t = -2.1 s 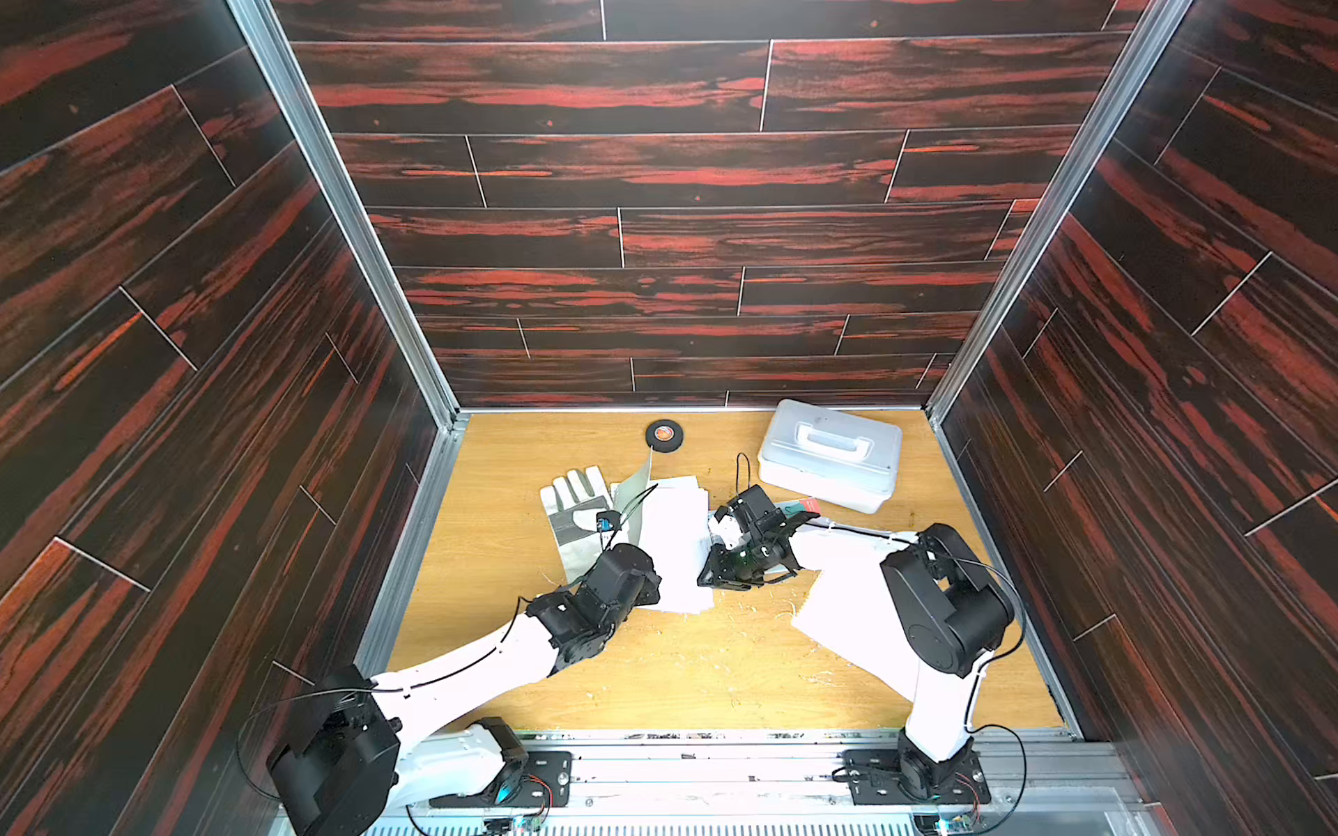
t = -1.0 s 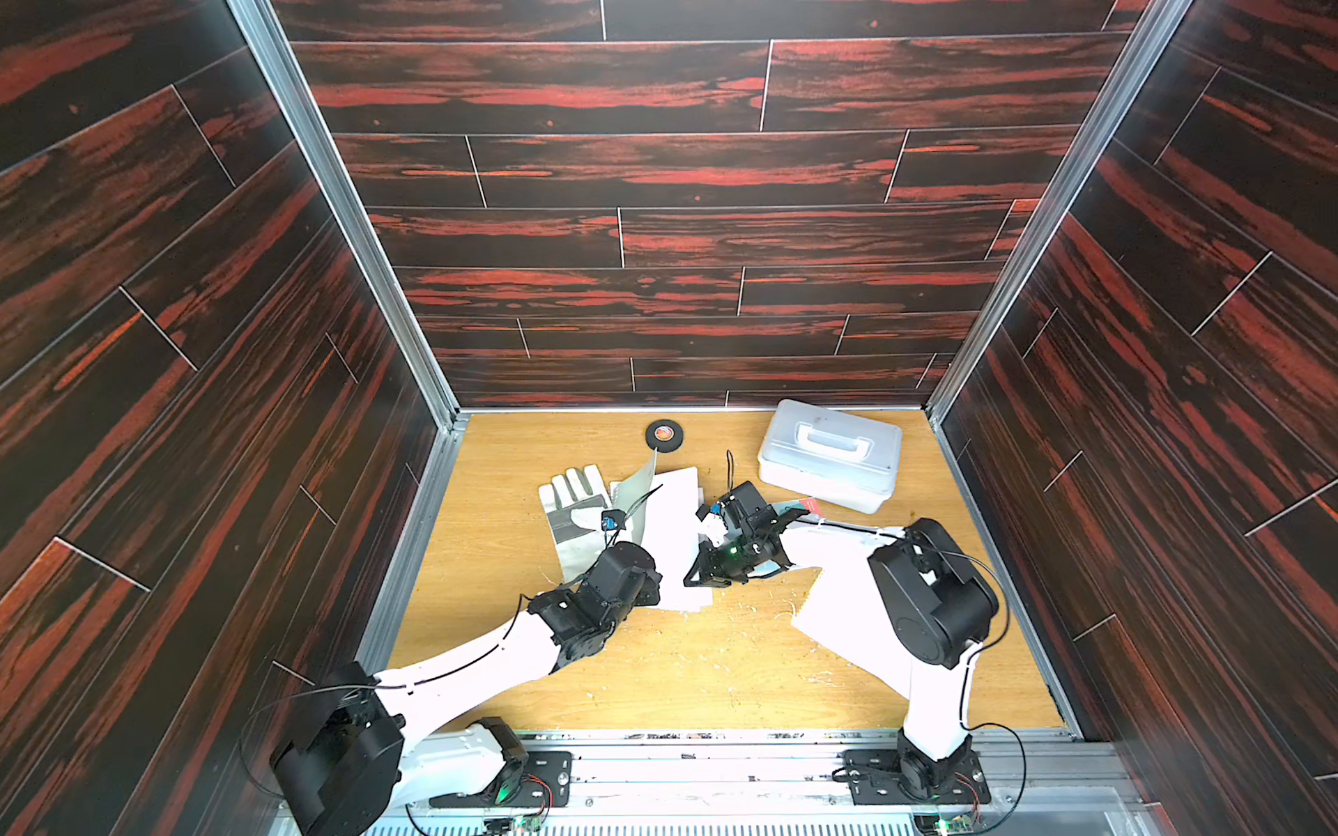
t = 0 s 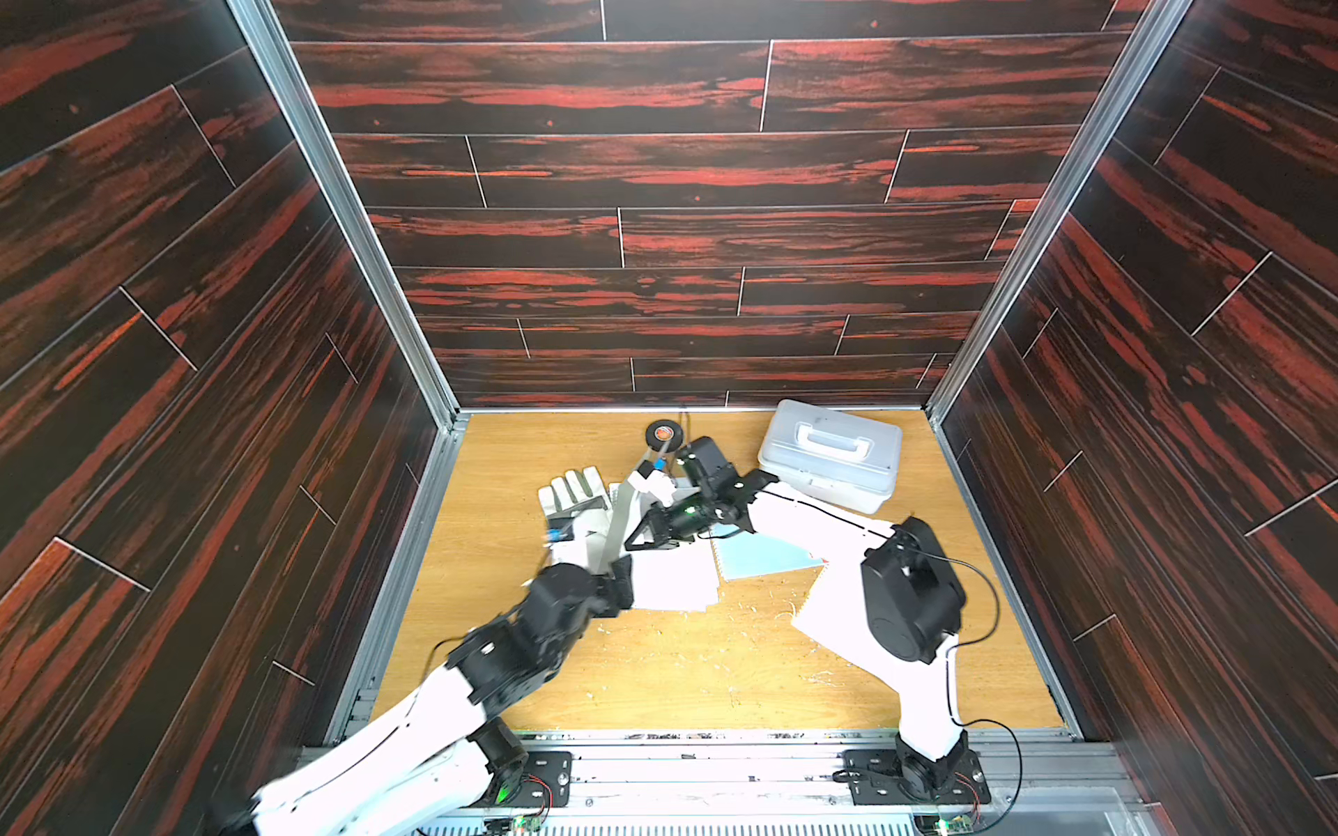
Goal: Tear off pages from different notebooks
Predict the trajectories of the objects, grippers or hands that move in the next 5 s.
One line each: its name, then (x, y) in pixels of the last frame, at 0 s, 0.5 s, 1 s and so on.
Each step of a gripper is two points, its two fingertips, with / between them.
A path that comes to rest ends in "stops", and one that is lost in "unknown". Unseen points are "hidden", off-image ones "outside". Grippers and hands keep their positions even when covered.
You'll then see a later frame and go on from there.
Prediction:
white spiral notebook: (656, 539) (618, 545) (613, 545) stops
left gripper: (625, 556)/(629, 598) (542, 556)/(559, 598) (591, 567)/(605, 598) (639, 567)/(647, 591) (651, 564)/(656, 587) stops
right gripper: (625, 545)/(631, 550) (564, 569)/(572, 575) (651, 545)/(661, 555) (698, 558)/(709, 567) (695, 570)/(707, 577) (688, 571)/(701, 577) (683, 571)/(695, 578) (681, 576)/(694, 585) (682, 584)/(694, 592) stops

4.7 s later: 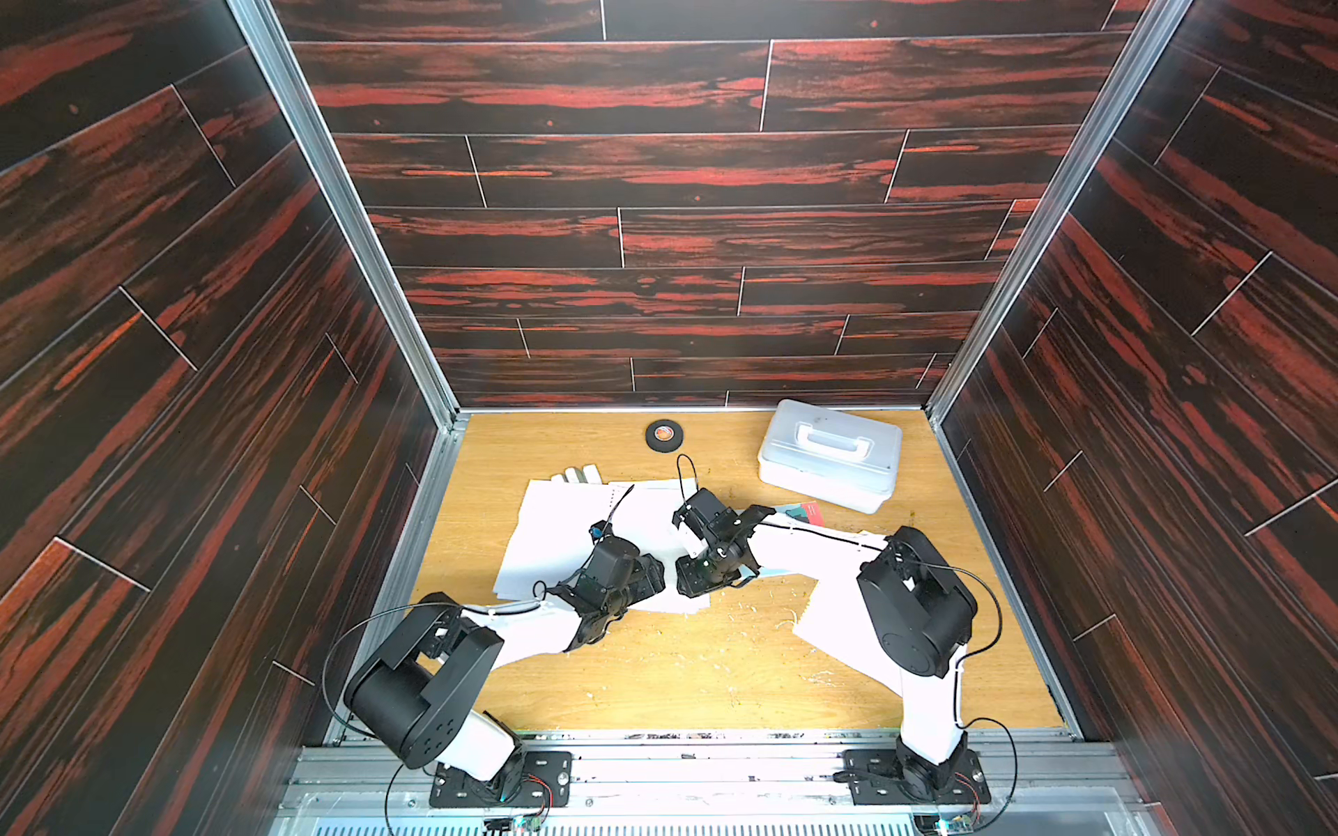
left gripper: (661, 564)/(665, 587) (661, 562)/(665, 585) (661, 561)/(665, 584) (661, 560)/(665, 583) (662, 561)/(666, 585) (669, 567)/(669, 592) (676, 572)/(673, 600) (682, 578)/(676, 607) stops

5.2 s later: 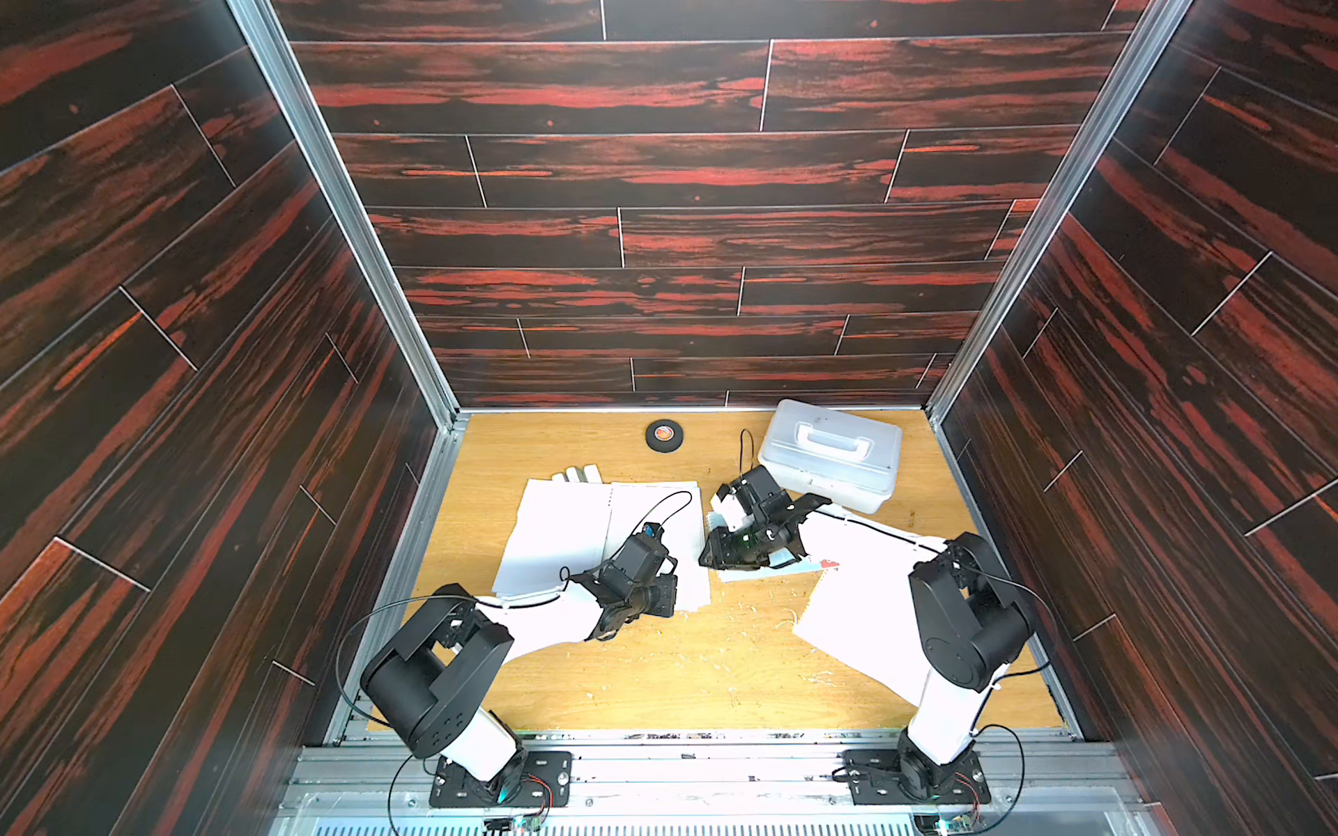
left gripper: (677, 583)/(673, 612) (675, 583)/(673, 614) (675, 583)/(673, 614) (675, 583)/(673, 614) (675, 583)/(673, 614) (675, 583)/(673, 614) (675, 583)/(673, 614) (675, 583)/(673, 614) (610, 548)/(617, 575) (606, 564)/(613, 591) (615, 566)/(621, 594)
right gripper: (698, 560)/(711, 568) (688, 554)/(698, 560) (682, 554)/(692, 560) stops

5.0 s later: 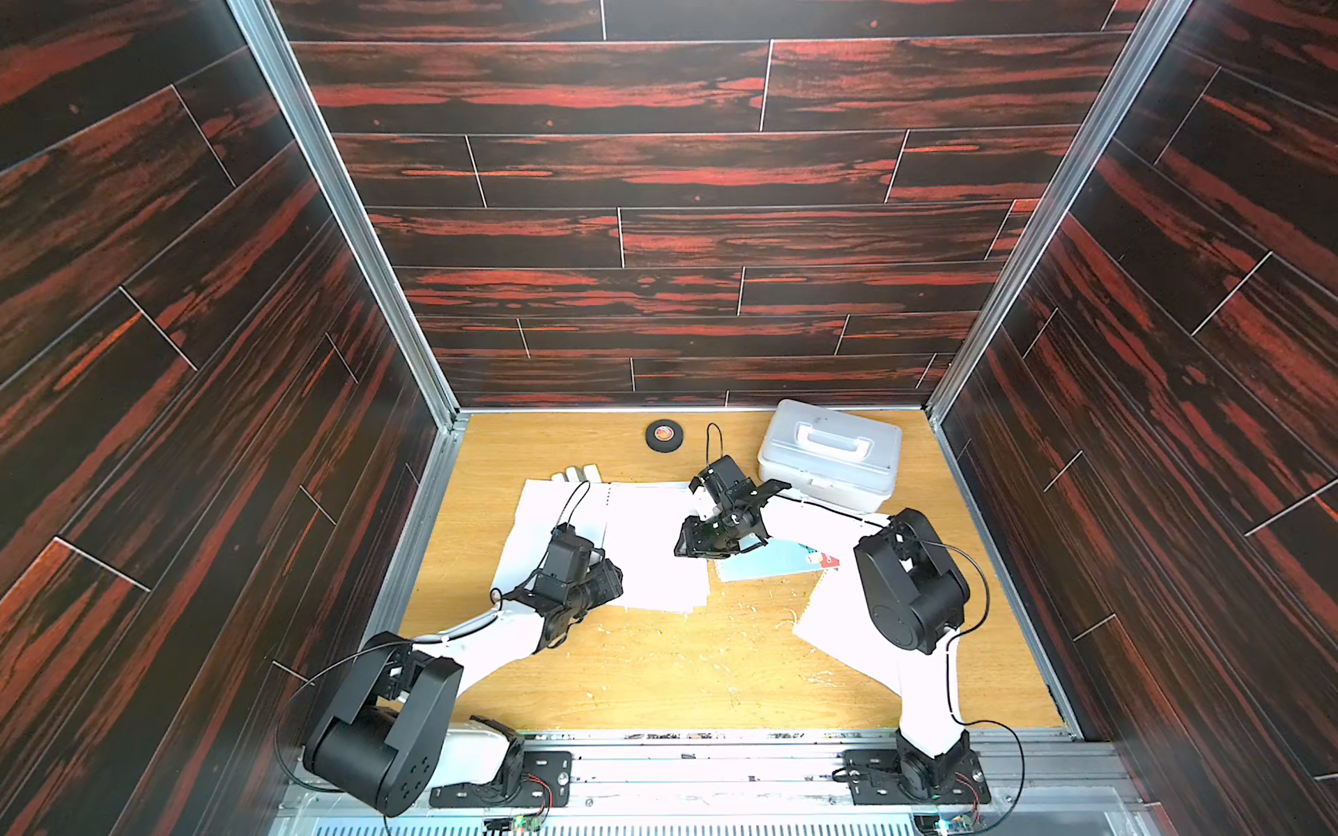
left gripper: (615, 566)/(621, 594) (613, 564)/(619, 589) (617, 566)/(623, 591) (621, 566)/(627, 589) (623, 566)/(629, 589) (625, 566)/(631, 589) (627, 566)/(631, 589) (630, 566)/(633, 589) (633, 565)/(634, 589) (642, 558)/(638, 587) (661, 586)/(651, 615)
right gripper: (673, 550)/(684, 556) (675, 552)/(686, 558) (679, 558)/(690, 564) (690, 577)/(700, 583) (688, 575)/(699, 581) (684, 576)/(695, 583) (679, 573)/(689, 580) (678, 576)/(688, 582) (679, 580)/(688, 586) (677, 583)/(686, 589) (669, 585)/(677, 591)

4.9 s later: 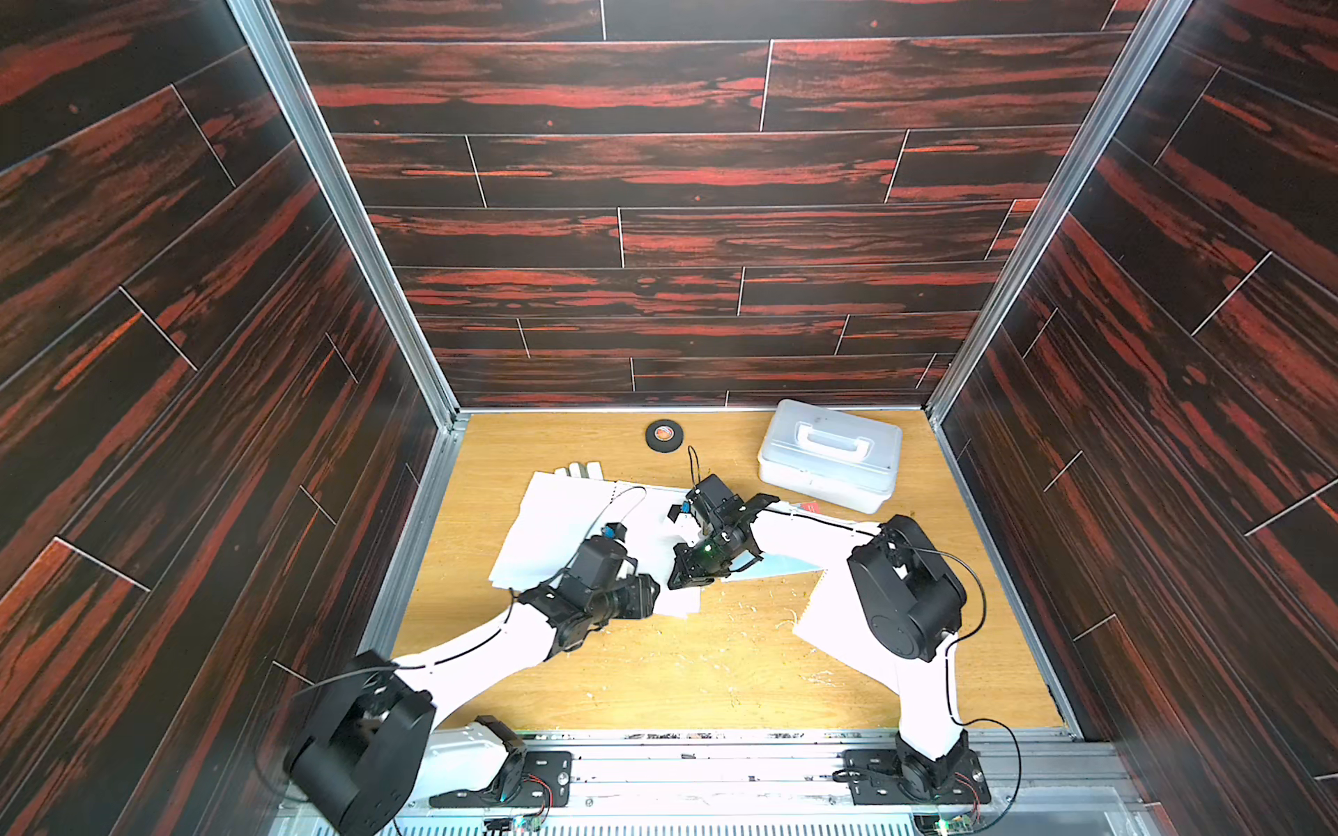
white spiral notebook: (602, 543) (602, 543) (602, 543) (602, 538) (602, 534) (602, 533) (604, 529) (606, 527) (606, 516) (621, 500) (606, 527)
white and grey work glove: (581, 514) (581, 514) (581, 514) (580, 510) (579, 508) (579, 508) (579, 508) (579, 506) (579, 493) (583, 474) (581, 476)
left gripper: (659, 583)/(648, 612) (669, 596)/(661, 627) (671, 594)/(663, 623) (660, 591)/(653, 621) (642, 579)/(637, 612) (607, 570)/(610, 598) (609, 562)/(613, 587) (625, 548)/(631, 572) (631, 533)/(638, 554) (625, 516)/(633, 537) (620, 542)/(624, 563)
right gripper: (667, 583)/(675, 589) (675, 594)/(684, 598) (673, 602)/(679, 606) (679, 591)/(685, 595) (689, 568)/(694, 573) (677, 537)/(681, 541) (660, 482)/(664, 488) (643, 442)/(647, 448) (642, 401)/(644, 410) (665, 382)/(667, 391) (672, 434)/(674, 442)

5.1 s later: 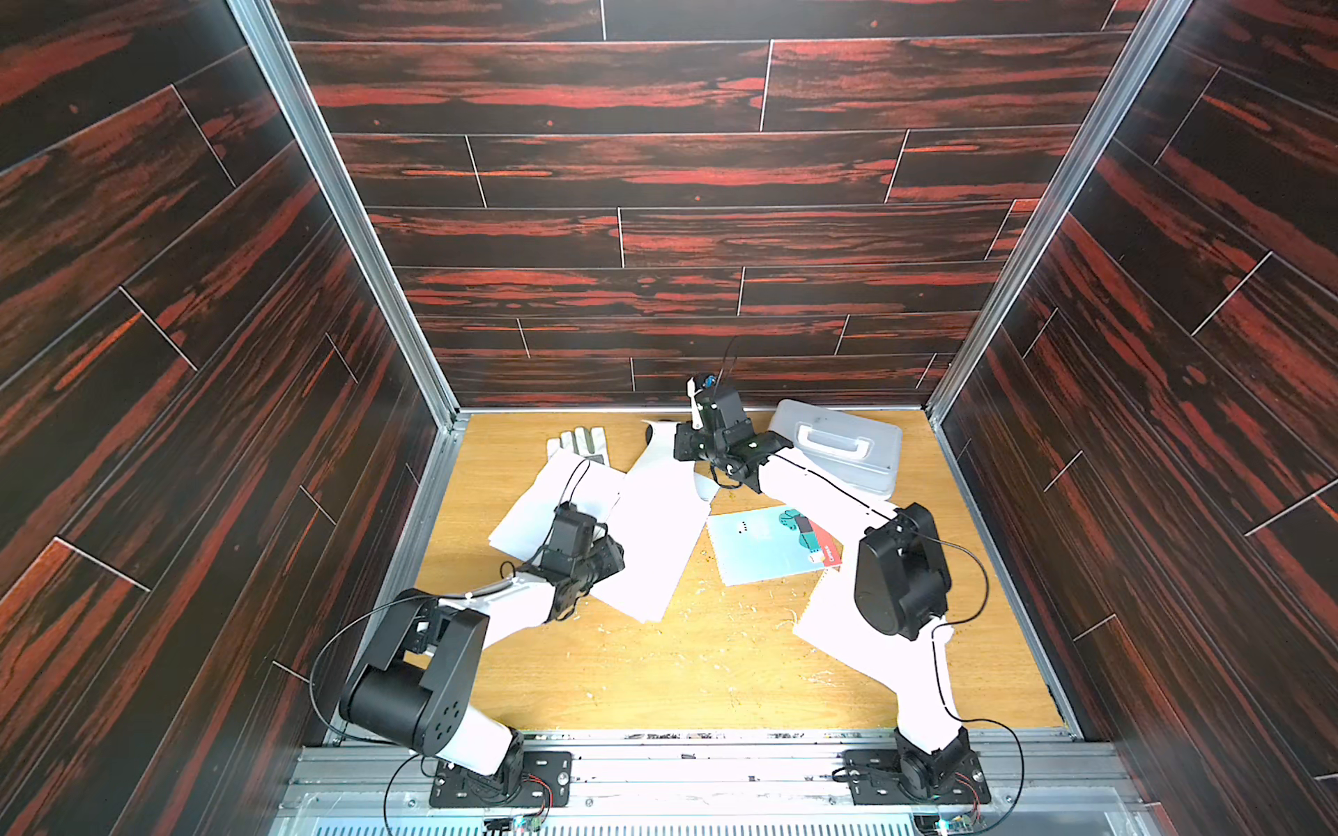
white spiral notebook: (604, 531) (604, 531) (606, 530) (625, 525) (639, 515) (653, 508) (661, 506) (705, 496) stops
light blue notebook: (773, 541) (773, 541) (775, 542) (790, 546) stops
left gripper: (619, 545)/(623, 566) (627, 519)/(631, 542) (626, 516)/(630, 539) (637, 513)/(643, 535) (652, 509)/(658, 530) (662, 505)/(667, 526) (665, 504)/(669, 525) (663, 507)/(667, 528) (658, 545)/(659, 572) (656, 543)/(657, 566) (667, 541)/(663, 550)
right gripper: (673, 441)/(675, 449) (667, 453)/(670, 459) (665, 456)/(669, 462) (666, 426)/(669, 434) (677, 406)/(679, 414) (702, 392)/(704, 401) (717, 390)/(719, 399) (754, 396)/(756, 404) (753, 464)/(755, 472) (742, 487)/(744, 496) (723, 443)/(730, 462)

